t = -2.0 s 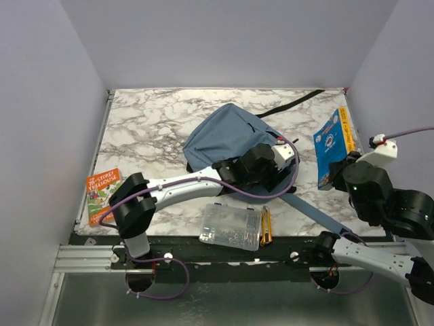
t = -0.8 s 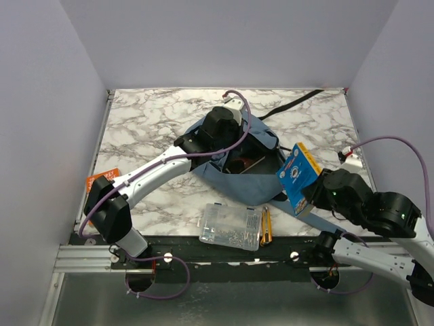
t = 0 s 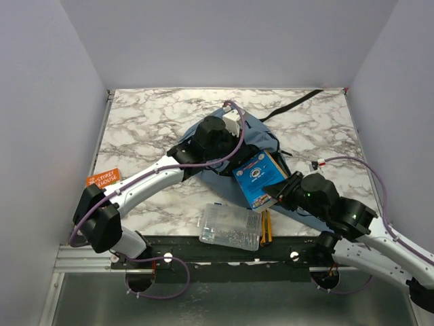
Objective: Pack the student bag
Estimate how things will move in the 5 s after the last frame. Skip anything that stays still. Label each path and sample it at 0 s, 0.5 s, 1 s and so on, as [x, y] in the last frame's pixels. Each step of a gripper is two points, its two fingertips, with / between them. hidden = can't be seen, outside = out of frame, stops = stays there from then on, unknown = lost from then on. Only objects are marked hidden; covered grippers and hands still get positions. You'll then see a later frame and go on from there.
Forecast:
blue book: [261, 181] [258, 171] [254, 171] [251, 171] [251, 171] hidden hidden hidden hidden hidden hidden
robot's left gripper: [251, 151]/[251, 151] [252, 153]/[252, 153] [252, 153]/[252, 153] [253, 154]/[253, 154] [255, 154]/[255, 154] [255, 156]/[255, 156] [252, 154]/[254, 155] [208, 150]/[228, 154] [109, 174]/[130, 159] [90, 173]/[107, 157] [108, 174]/[119, 157]
robot's right gripper: [265, 187]/[267, 190] [260, 174]/[260, 177] [249, 160]/[254, 175] [257, 175]/[261, 183] [257, 177]/[262, 184] [249, 178]/[250, 181] [242, 158]/[248, 164] [262, 167]/[277, 173] [266, 164]/[287, 167] [269, 159]/[290, 161] [270, 157]/[291, 159]

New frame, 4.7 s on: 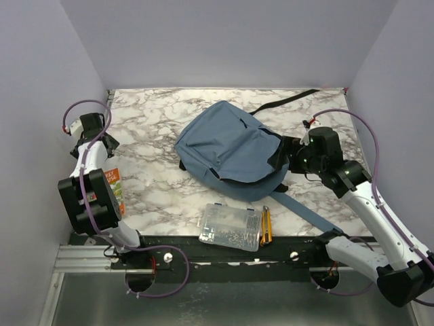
orange paperback book: [105, 197] [107, 198] [108, 198] [113, 196] [118, 194] [129, 179] [138, 167] [137, 167] [136, 166] [138, 168] [157, 178]
robot's left gripper: [94, 166]/[109, 150] [115, 180]/[124, 163] [146, 208]/[154, 190] [91, 209]/[98, 184] [90, 223]/[94, 199] [116, 196]/[125, 175] [125, 180]/[139, 162] [115, 155]/[131, 141] [113, 144]/[129, 131] [120, 164]/[134, 150] [142, 187]/[152, 170]
robot's right gripper: [270, 160]/[290, 163] [270, 153]/[291, 155] [268, 154]/[288, 156] [263, 151]/[282, 153] [262, 149]/[281, 151] [223, 163]/[242, 159] [168, 175]/[185, 175] [153, 176]/[169, 179] [152, 178]/[167, 182] [146, 176]/[161, 180] [161, 184]/[177, 186]

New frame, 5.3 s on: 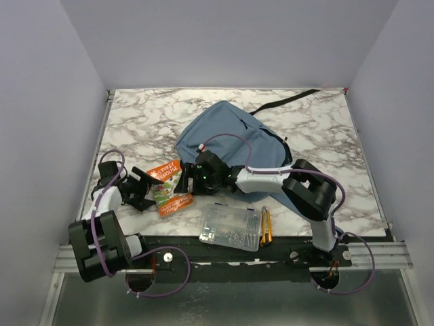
orange paperback book: [170, 187] [171, 188] [171, 188] [171, 188] [172, 188] [170, 188] [169, 189] [167, 187] [171, 184] [175, 182] [168, 170]
robot's left gripper: [155, 200]/[163, 182] [158, 202]/[165, 184] [158, 204]/[167, 185] [155, 189]/[171, 176] [157, 201]/[173, 185] [158, 209]/[173, 192] [158, 210]/[173, 193] [156, 208]/[172, 191] [151, 196]/[166, 178] [165, 203]/[167, 182] [165, 184]/[165, 179]
robot's right gripper: [175, 191]/[191, 193] [183, 197]/[198, 199] [181, 194]/[188, 196] [185, 196]/[185, 196] [184, 197]/[198, 198] [182, 200]/[193, 202] [180, 196]/[185, 198] [185, 199]/[185, 199] [186, 184]/[186, 184] [186, 178]/[186, 178] [187, 177]/[194, 184]

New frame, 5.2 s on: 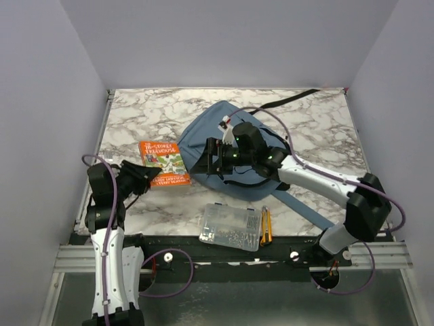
orange paperback book: [164, 164] [217, 156] [223, 183] [225, 194] [262, 180] [331, 157] [327, 162] [316, 165] [271, 158] [267, 181] [259, 175]
robot's left gripper: [159, 173]/[160, 168] [206, 159]/[210, 162] [211, 181]/[212, 186] [213, 192]/[213, 197] [203, 153]/[216, 166] [255, 173]/[267, 196] [262, 165]/[270, 181] [254, 157]/[254, 157] [242, 146]/[242, 146] [245, 151]/[245, 151] [246, 154]/[246, 154]
robot's right gripper: [192, 170]/[207, 172] [223, 158]/[242, 143] [233, 167]/[247, 147] [238, 209]/[238, 203] [271, 172]/[276, 172] [325, 166]/[331, 168] [325, 170]/[331, 172] [311, 174]/[317, 176] [273, 166]/[276, 169] [270, 188]/[272, 191] [262, 177]/[262, 181]

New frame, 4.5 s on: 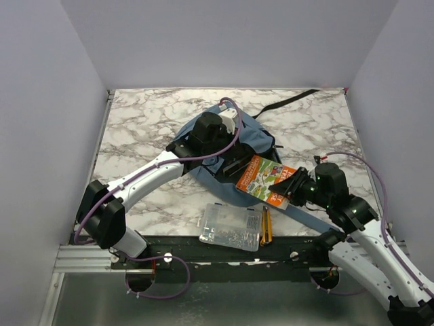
orange paperback book: [267, 181] [259, 175] [250, 173] [247, 173] [244, 169] [238, 163] [239, 163] hidden [236, 160] hidden hidden
robot's left gripper: [245, 151]/[245, 151] [246, 154]/[246, 154] [247, 154]/[247, 154] [247, 154]/[247, 155] [247, 155]/[247, 155] [247, 152]/[247, 153] [246, 153]/[247, 153] [244, 151]/[244, 151] [234, 152]/[244, 156] [188, 164]/[199, 159] [188, 179]/[194, 171]
robot's right gripper: [270, 188]/[273, 191] [262, 178]/[262, 181] [242, 169]/[243, 174] [245, 172]/[253, 183] [246, 178]/[246, 179] [233, 161]/[234, 167] [238, 168]/[241, 176] [227, 162]/[235, 169] [253, 163]/[271, 164] [215, 172]/[232, 163] [202, 171]/[217, 163]

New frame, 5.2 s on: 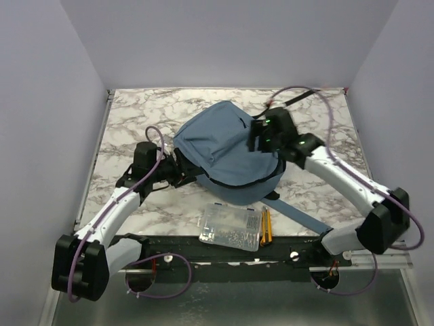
robot's left gripper: [196, 177]/[204, 171] [218, 164]/[227, 163] [229, 160]/[238, 160] [235, 159]/[244, 158] [262, 141]/[269, 138] [273, 140]/[277, 137] [273, 130]/[280, 127] [254, 134]/[261, 134] [234, 179]/[242, 180] [224, 182]/[233, 179] [223, 159]/[231, 153]
robot's right gripper: [246, 144]/[263, 144] [278, 155]/[291, 153] [281, 158]/[288, 157] [285, 155]/[285, 155] [287, 151]/[287, 151] [282, 166]/[282, 166] [263, 175]/[263, 175] [257, 175]/[261, 176] [278, 150]/[292, 158] [270, 164]/[283, 174] [264, 160]/[267, 166]

